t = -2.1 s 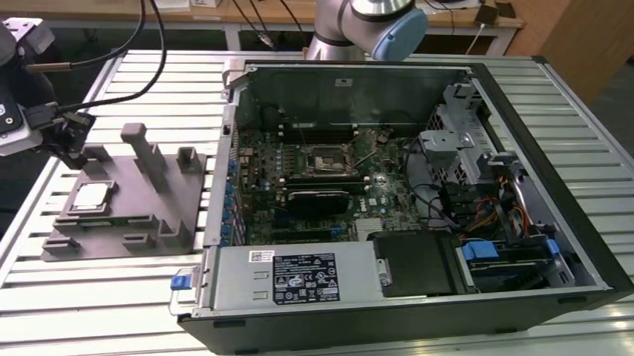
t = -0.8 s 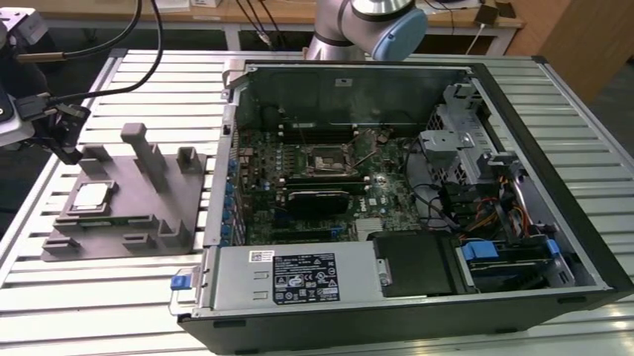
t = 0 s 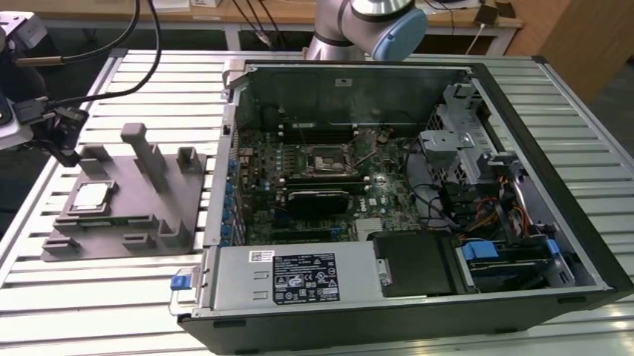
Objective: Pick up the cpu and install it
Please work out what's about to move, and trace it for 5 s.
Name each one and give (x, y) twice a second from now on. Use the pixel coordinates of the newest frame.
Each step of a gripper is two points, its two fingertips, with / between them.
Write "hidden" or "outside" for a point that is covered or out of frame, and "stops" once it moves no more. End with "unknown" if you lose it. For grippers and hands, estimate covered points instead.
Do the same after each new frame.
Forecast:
gripper: (83, 168)/(82, 168) (84, 172)/(84, 172) (85, 175)/(85, 175) (86, 178)/(85, 178) (86, 180)/(85, 180) (87, 183)/(87, 183) (89, 186)/(88, 186) (90, 188)/(90, 188) (92, 190)/(91, 190) (93, 192)/(92, 192) (94, 195)/(93, 195)

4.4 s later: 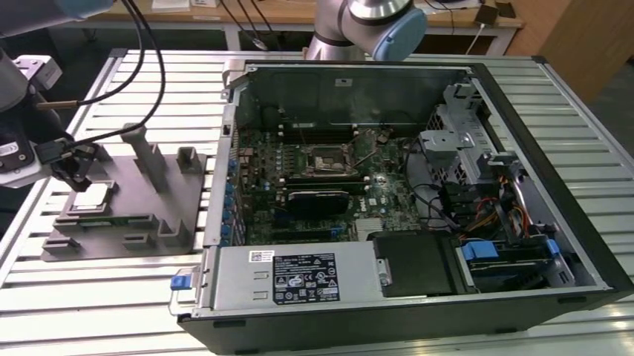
gripper: (92, 192)/(92, 192) (93, 194)/(93, 194) (95, 196)/(95, 196) (96, 197)/(96, 197) (96, 197)/(96, 197) (96, 196)/(96, 196) (96, 197)/(95, 197) (97, 198)/(96, 198) (97, 198)/(96, 198) (99, 198)/(94, 198) (106, 198)/(87, 198)

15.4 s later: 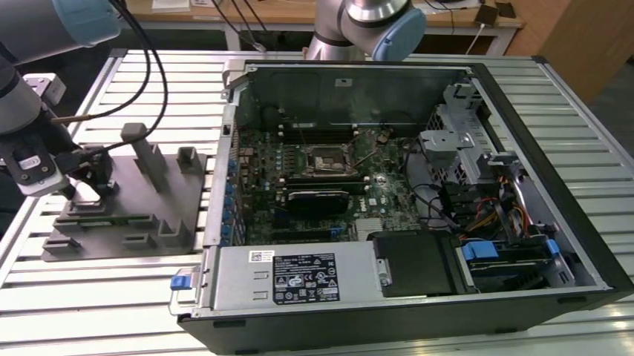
silver CPU chip: (86, 192) (83, 189) (79, 185) (74, 179) (68, 173) (63, 167) (57, 160) (50, 153) (43, 145) (37, 138) (30, 129)
gripper: (112, 198)/(84, 199) (110, 195)/(82, 197) (106, 191)/(78, 193) (102, 186)/(74, 188) (98, 180)/(68, 182) (92, 174)/(62, 175) (87, 167)/(56, 168) (82, 160)/(50, 162) (77, 153)/(44, 155) (72, 146)/(38, 148) (67, 139)/(32, 140)

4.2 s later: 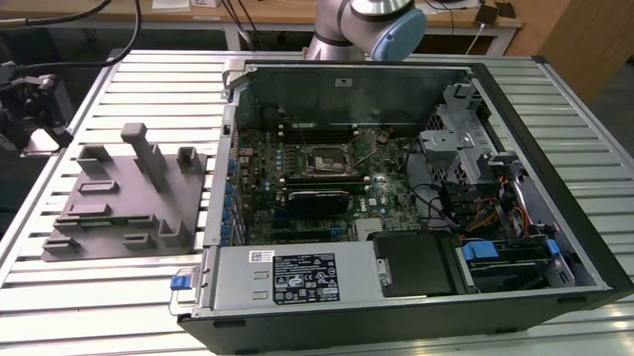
silver CPU chip: (41, 142) (34, 134) (28, 126) (21, 118) (15, 111) (11, 104) (11, 101) (18, 101) (24, 101) (31, 101) (43, 101)
gripper: (75, 150)/(42, 152) (70, 143)/(36, 145) (64, 136)/(30, 137) (59, 128)/(23, 130) (54, 120)/(17, 122) (49, 113)/(12, 115) (48, 112)/(11, 114) (50, 112)/(13, 114) (57, 112)/(20, 114) (67, 111)/(30, 114) (80, 111)/(43, 113)

